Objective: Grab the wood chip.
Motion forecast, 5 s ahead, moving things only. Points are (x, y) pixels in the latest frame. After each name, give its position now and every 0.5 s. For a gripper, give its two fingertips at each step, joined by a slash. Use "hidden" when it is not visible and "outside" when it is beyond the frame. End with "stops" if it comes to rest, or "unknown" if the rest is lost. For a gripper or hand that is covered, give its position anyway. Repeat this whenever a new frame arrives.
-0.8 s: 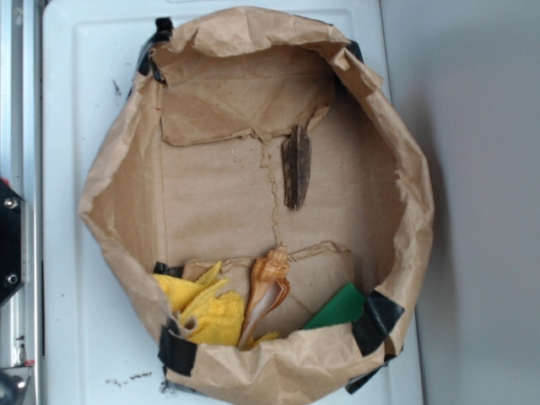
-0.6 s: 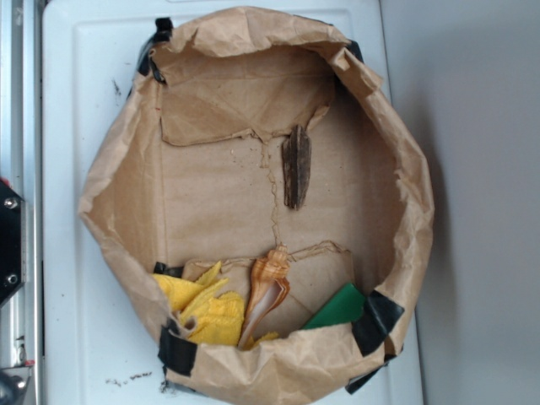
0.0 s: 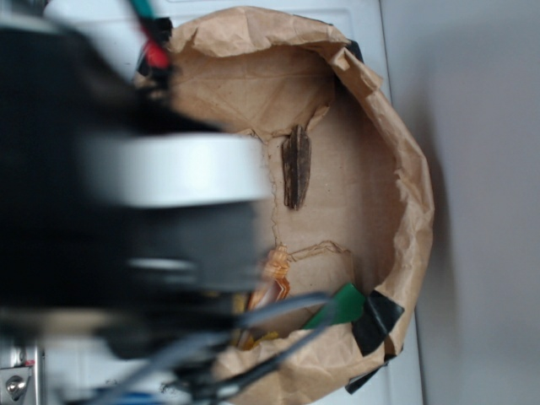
dark brown wood chip: (296, 167) hidden hidden (296, 167) (296, 167) hidden hidden hidden (312, 165) stops
black robot gripper: (76, 232)/(139, 278) (229, 223)/(288, 267) (245, 205)/(304, 247) (258, 184)/(312, 222) (271, 166)/(321, 195) (295, 169)/(344, 199) (298, 177)/(346, 208) (293, 184)/(339, 218) (293, 172)/(327, 195) (305, 165)/(332, 187) (311, 154)/(345, 184)

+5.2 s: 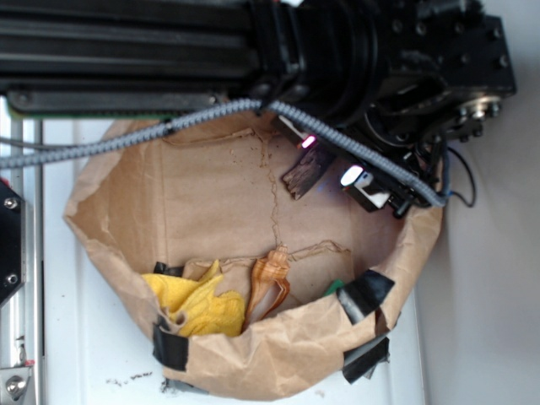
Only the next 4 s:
dark brown wood chip: (312, 165) (312, 165) (312, 165) (312, 165) (312, 165) (312, 165) (311, 164) (306, 163) (289, 174)
black robot gripper: (307, 143)/(348, 177) (292, 150)/(333, 187) (239, 141)/(280, 181) (239, 143)/(283, 183) (262, 157)/(304, 191) (279, 153)/(318, 185) (289, 154)/(321, 180) (295, 159)/(313, 178) (279, 170)/(298, 191)

